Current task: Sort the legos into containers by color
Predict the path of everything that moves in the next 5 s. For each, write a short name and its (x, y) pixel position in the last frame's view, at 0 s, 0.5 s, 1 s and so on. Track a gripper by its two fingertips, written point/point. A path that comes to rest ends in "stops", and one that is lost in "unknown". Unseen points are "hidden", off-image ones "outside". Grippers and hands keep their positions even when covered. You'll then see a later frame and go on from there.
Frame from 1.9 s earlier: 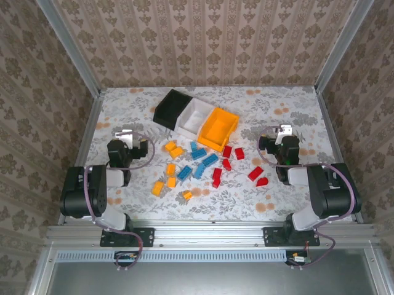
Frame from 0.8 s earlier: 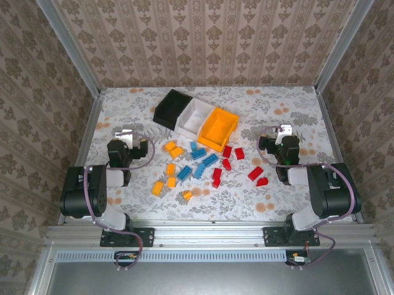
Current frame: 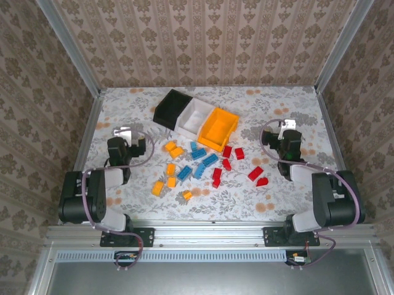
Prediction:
red curved lego: (262, 182) (262, 182) (262, 182) (262, 182) (263, 183) (264, 181) (258, 159) (237, 136) (221, 132) (221, 138) (221, 140)
robot's left gripper: (118, 138)/(140, 138) (108, 125)/(130, 120) (128, 140)/(150, 137) (139, 147)/(161, 145) (140, 147)/(161, 145) (139, 148)/(161, 145) (139, 147)/(161, 145) (138, 147)/(160, 145) (137, 152)/(158, 149) (138, 153)/(159, 149) (146, 150)/(166, 146)
robot's right gripper: (268, 130)/(289, 132) (275, 117)/(296, 125) (261, 142)/(280, 150) (259, 176)/(273, 185) (258, 177)/(269, 185) (261, 183)/(268, 189) (265, 179)/(268, 182) (233, 131)/(236, 133) (216, 128)/(220, 130) (214, 126)/(223, 131) (250, 152)/(265, 162)

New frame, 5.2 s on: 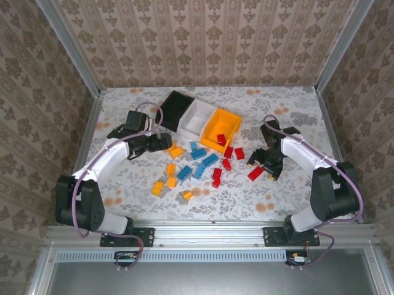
long red lego: (255, 173) (255, 173) (255, 170) (237, 132) (218, 132) (212, 133) stops
robot's left gripper: (149, 147)/(168, 143) (148, 146)/(168, 142) (145, 147)/(165, 143) (145, 149)/(165, 145) (142, 157)/(162, 152) (149, 178)/(169, 175) (150, 188)/(165, 186) (151, 193)/(164, 192) (152, 193)/(160, 192) (154, 179)/(162, 178) (154, 135)/(162, 134)
robot's right gripper: (252, 167)/(268, 176) (251, 169)/(262, 177) (252, 167)/(259, 171) (231, 120)/(237, 123) (215, 126)/(226, 131) (219, 130)/(232, 136) (229, 151)/(242, 157) (231, 150)/(243, 156) (232, 149)/(244, 156) (232, 149)/(244, 156) (237, 158)/(249, 165)

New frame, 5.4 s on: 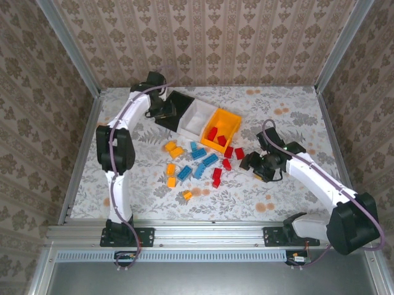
small red lego: (239, 154) (239, 154) (239, 154) (240, 153) (241, 152) (245, 151) (243, 140) (225, 133) (217, 138) stops
robot's left gripper: (165, 116)/(172, 115) (167, 117)/(179, 114) (157, 124)/(169, 120) (153, 150)/(166, 147) (152, 150)/(166, 146) (153, 151)/(166, 147) (159, 152)/(172, 148) (161, 161)/(175, 158) (164, 166)/(178, 165) (169, 171)/(184, 172) (144, 171)/(159, 165)
robot's right gripper: (243, 168)/(255, 176) (247, 172)/(260, 180) (240, 161)/(254, 165) (237, 155)/(249, 156) (236, 152)/(245, 152) (242, 154)/(248, 154) (242, 128)/(248, 130) (220, 130)/(226, 132) (215, 133)/(225, 135) (217, 133)/(229, 136) (189, 186)/(203, 179)

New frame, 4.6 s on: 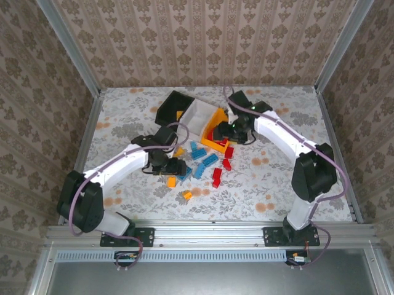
small yellow lego: (187, 195) (188, 195) (188, 195) (194, 170) (199, 146) (195, 127) (177, 118) (172, 118) stops
robot's left gripper: (167, 173)/(182, 173) (142, 171)/(156, 164) (140, 173)/(155, 166) (140, 174)/(154, 166) (141, 173)/(155, 165) (146, 171)/(159, 163) (148, 173)/(161, 165) (152, 169)/(166, 163) (157, 162)/(170, 157) (162, 161)/(176, 156) (162, 160)/(176, 156)
robot's right gripper: (216, 140)/(229, 142) (186, 192)/(199, 184) (184, 202)/(196, 192) (188, 196)/(194, 191) (194, 166)/(200, 165) (184, 115)/(188, 118) (175, 105)/(180, 111) (174, 100)/(181, 107) (209, 126)/(222, 128) (220, 160)/(231, 160) (222, 161)/(230, 161)

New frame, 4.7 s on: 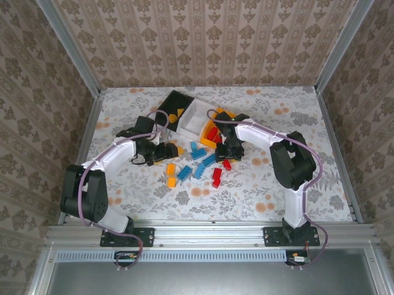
red sloped lego: (227, 164) (227, 165) (229, 160) (231, 155) (224, 145) (216, 135) (215, 133) hidden hidden hidden hidden
small red lego: (216, 183) (216, 183) (216, 183) (216, 183) (216, 183) (216, 183) (216, 183) (216, 183) (216, 183) (218, 180) (222, 163)
robot's right gripper: (221, 162)/(231, 161) (223, 161)/(231, 161) (228, 164)/(233, 164) (228, 152)/(234, 152) (213, 129)/(219, 130) (211, 126)/(222, 128) (228, 136)/(242, 138) (211, 179)/(224, 177) (210, 183)/(222, 181) (214, 184)/(222, 182) (219, 159)/(227, 159)

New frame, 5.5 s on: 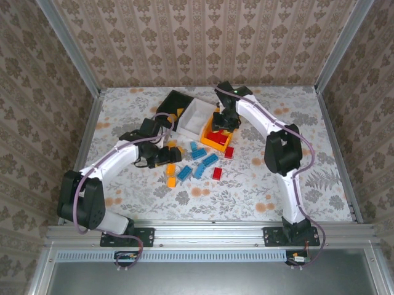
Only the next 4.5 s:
red lego brick: (217, 174) (217, 174) (217, 174) (217, 174) (218, 174) (220, 175) (228, 179) (233, 181) (233, 149) (226, 124)
yellow lego brick: (171, 169) (171, 169) (171, 169) (170, 170) (160, 149) (152, 125) (163, 111) (172, 112) (175, 114) (175, 114)
robot's left gripper: (164, 164)/(179, 160) (159, 170)/(174, 168) (163, 170)/(175, 168) (167, 169)/(173, 169) (157, 158)/(162, 157) (149, 122)/(154, 120) (161, 109)/(165, 107) (165, 107)/(174, 100) (156, 116)/(168, 108) (147, 148)/(166, 141)
robot's right gripper: (215, 131)/(222, 132) (217, 130)/(231, 130) (231, 157)/(245, 159) (225, 166)/(238, 168) (212, 172)/(225, 173) (215, 175)/(225, 175) (224, 181)/(231, 180) (229, 185)/(236, 185) (226, 154)/(233, 154) (222, 120)/(228, 121)

